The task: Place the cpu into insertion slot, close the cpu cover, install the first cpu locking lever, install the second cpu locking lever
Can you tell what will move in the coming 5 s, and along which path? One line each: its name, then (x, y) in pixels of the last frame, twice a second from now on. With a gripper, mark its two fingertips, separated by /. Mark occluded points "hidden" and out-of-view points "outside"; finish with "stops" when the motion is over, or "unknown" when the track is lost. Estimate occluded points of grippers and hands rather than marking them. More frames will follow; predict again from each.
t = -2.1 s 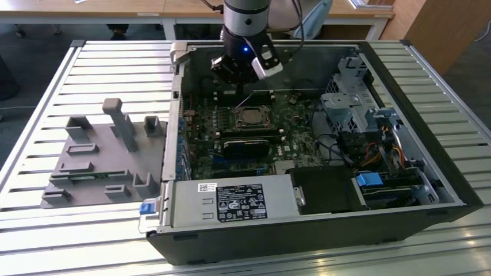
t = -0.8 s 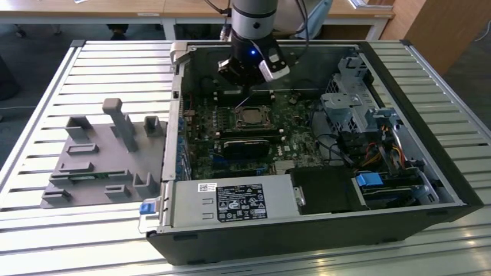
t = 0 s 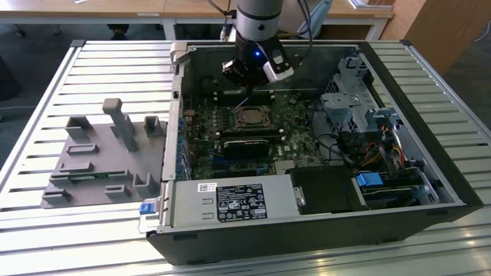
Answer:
gripper: (247, 99)/(247, 99) (248, 99)/(248, 99) (250, 100)/(249, 100) (251, 100)/(250, 100) (251, 101)/(251, 101) (252, 101)/(252, 101) (253, 102)/(253, 102) (254, 102)/(253, 102) stops

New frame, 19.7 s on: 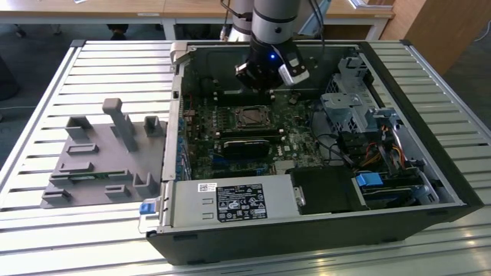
gripper: (259, 102)/(258, 102) (259, 99)/(259, 99) (260, 101)/(259, 101) (261, 106)/(260, 106) (261, 109)/(261, 109) (262, 112)/(261, 112) (261, 115)/(261, 115) (261, 117)/(261, 117) (262, 119)/(261, 119) (262, 121)/(261, 121) (261, 123)/(261, 123)

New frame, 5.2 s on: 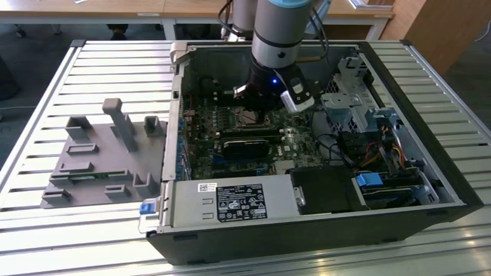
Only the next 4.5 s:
gripper: (259, 123)/(259, 123) (253, 124)/(253, 124) (250, 125)/(250, 125) (250, 127)/(249, 127) (249, 127)/(248, 127) (247, 127)/(246, 127) (246, 128)/(245, 128) (245, 130)/(245, 130) stops

